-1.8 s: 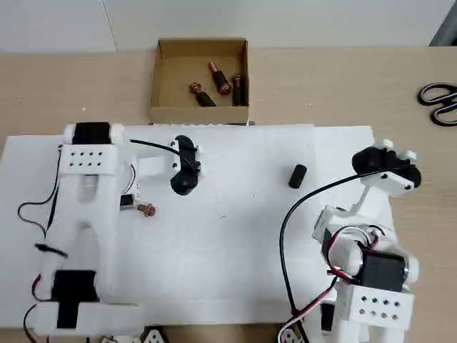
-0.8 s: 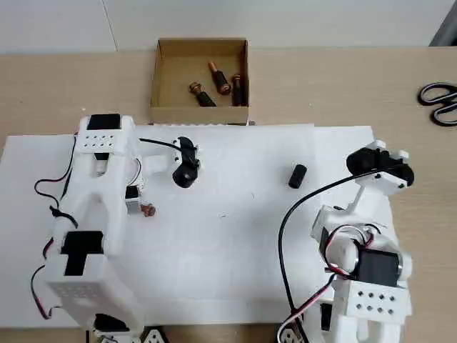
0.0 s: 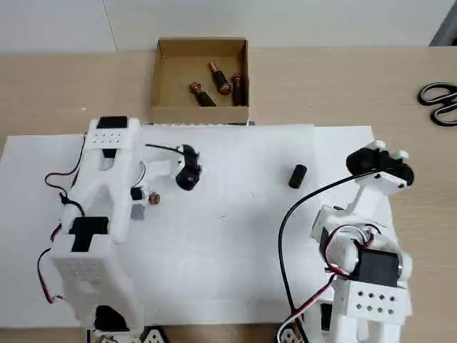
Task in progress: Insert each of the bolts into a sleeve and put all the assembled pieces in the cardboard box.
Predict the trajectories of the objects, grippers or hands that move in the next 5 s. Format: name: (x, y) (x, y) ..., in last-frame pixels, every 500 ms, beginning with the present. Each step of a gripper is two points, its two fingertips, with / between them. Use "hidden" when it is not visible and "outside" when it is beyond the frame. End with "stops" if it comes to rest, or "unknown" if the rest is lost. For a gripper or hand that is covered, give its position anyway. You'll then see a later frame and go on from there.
copper bolt: (134, 199) (133, 198) (133, 198) (118, 222) (73, 239) (36, 219) (28, 207) (28, 211) (37, 228) (46, 235) (55, 240)
left gripper: (139, 219)/(139, 193) (140, 206)/(140, 193) (140, 201)/(140, 193) (143, 200)/(143, 194) (142, 194)/(142, 188) (137, 191)/(136, 185) (132, 185)/(130, 179) (129, 162)/(125, 158) (122, 155)/(116, 152) (105, 181)/(96, 176) (86, 212)/(74, 208)

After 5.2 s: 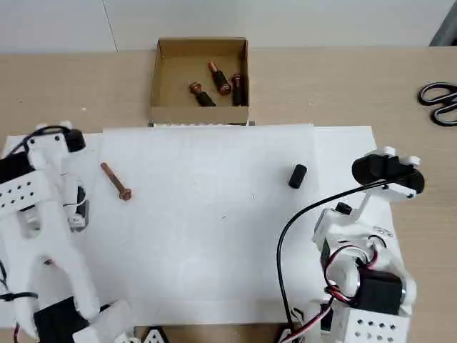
copper bolt: (59, 242) (59, 242) (59, 242) (59, 242) (59, 242) (59, 233) (61, 219) (80, 206) (125, 193) (156, 186) (161, 186)
left gripper: (79, 225)/(65, 220) (71, 236)/(54, 228) (79, 245)/(53, 233) (62, 251)/(46, 239) (61, 252)/(51, 244) (65, 242)/(56, 239) (69, 226)/(60, 225) (89, 210)/(82, 212) (133, 193)/(129, 200) (167, 169)/(157, 191) (184, 164)/(149, 191)
right gripper: (336, 239)/(348, 243) (332, 239)/(344, 243) stops

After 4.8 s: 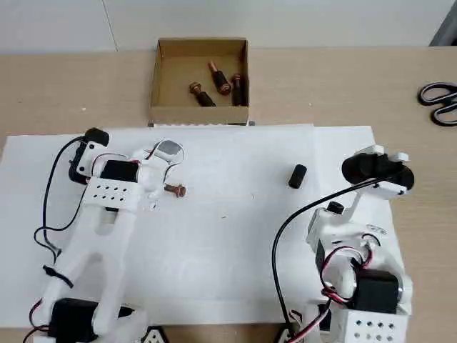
copper bolt: (161, 186) (161, 186) (161, 186) (161, 186) (161, 186) (161, 186) (161, 186) (161, 186) (161, 186) (163, 183) (169, 164)
left gripper: (176, 148)/(156, 189) (194, 187)/(137, 194) (154, 212)/(114, 199) (121, 209)/(102, 194) (108, 197)/(106, 174) (133, 191)/(132, 170) (157, 193)/(157, 174) (161, 201)/(164, 179) (168, 198)/(169, 184) (172, 190)/(173, 182) (179, 170)/(179, 163)

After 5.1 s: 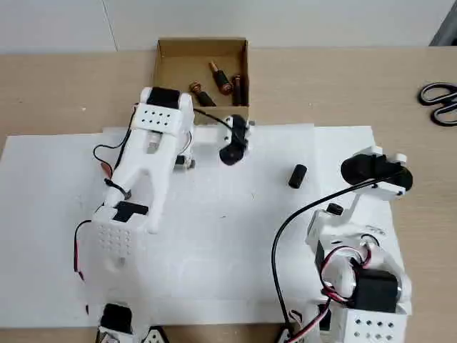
copper bolt: (171, 161) (165, 130) (148, 131) (140, 157) (143, 190) (160, 183) (185, 192) (192, 199) (200, 199) (203, 203) (204, 203)
left gripper: (180, 166)/(181, 159) (175, 128)/(171, 122) (154, 117)/(146, 115) (140, 137)/(131, 141) (137, 170)/(126, 179) (155, 166)/(145, 176) (181, 174)/(171, 183) (189, 181)/(179, 188) (199, 181)/(187, 189) (203, 185)/(192, 193) (204, 185)/(192, 193)
right gripper: (329, 239)/(341, 242) (307, 236)/(320, 237) (288, 234)/(301, 231) (271, 227)/(284, 222) (253, 222)/(265, 214) (220, 232)/(230, 223) (210, 233)/(220, 223) stops

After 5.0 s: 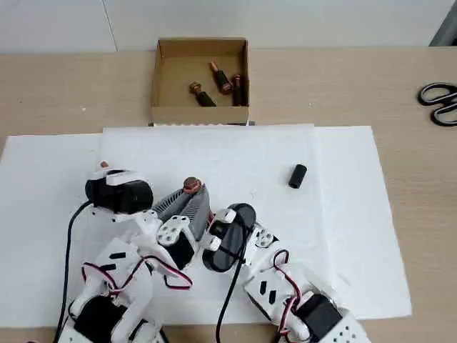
copper bolt: (204, 203) (197, 198) (201, 207) (213, 225) (224, 228) (224, 229) (253, 210) (284, 184) (272, 103) (238, 73) (209, 71)
black sleeve: (215, 226) (215, 224) (215, 224) (218, 230) (227, 231) (228, 233) hidden hidden hidden hidden hidden
left gripper: (204, 185)/(192, 193) (195, 179)/(184, 186) (200, 191)/(189, 199) (212, 217)/(198, 217) (221, 232)/(200, 217) (214, 224)/(185, 206) (153, 193)/(142, 190) (144, 202)/(138, 203) stops
right gripper: (211, 232)/(221, 222) (211, 231)/(221, 221) (211, 231)/(221, 221) (213, 235)/(224, 225) (222, 236)/(233, 226) (222, 238)/(233, 228) (249, 218)/(262, 209) (279, 191)/(293, 185) (266, 109)/(280, 104) (234, 79)/(246, 74) (219, 77)/(237, 72)

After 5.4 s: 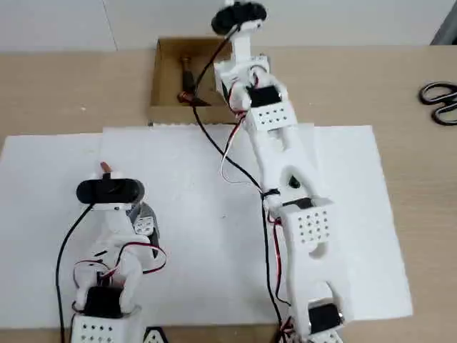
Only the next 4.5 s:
copper bolt: (187, 73) (164, 76) stops
black sleeve: (188, 81) (164, 86) stops
black sleeve: (298, 177) (298, 177) (298, 177) hidden hidden hidden hidden hidden (286, 171) (285, 172)
right gripper: (211, 79)/(236, 73) (218, 98)/(253, 92) (242, 120)/(279, 126) (272, 142)/(306, 153) (275, 155)/(307, 166) (276, 166)/(311, 177) (276, 169)/(312, 181) (277, 169)/(303, 178) (279, 169)/(295, 175) (279, 169)/(293, 176)

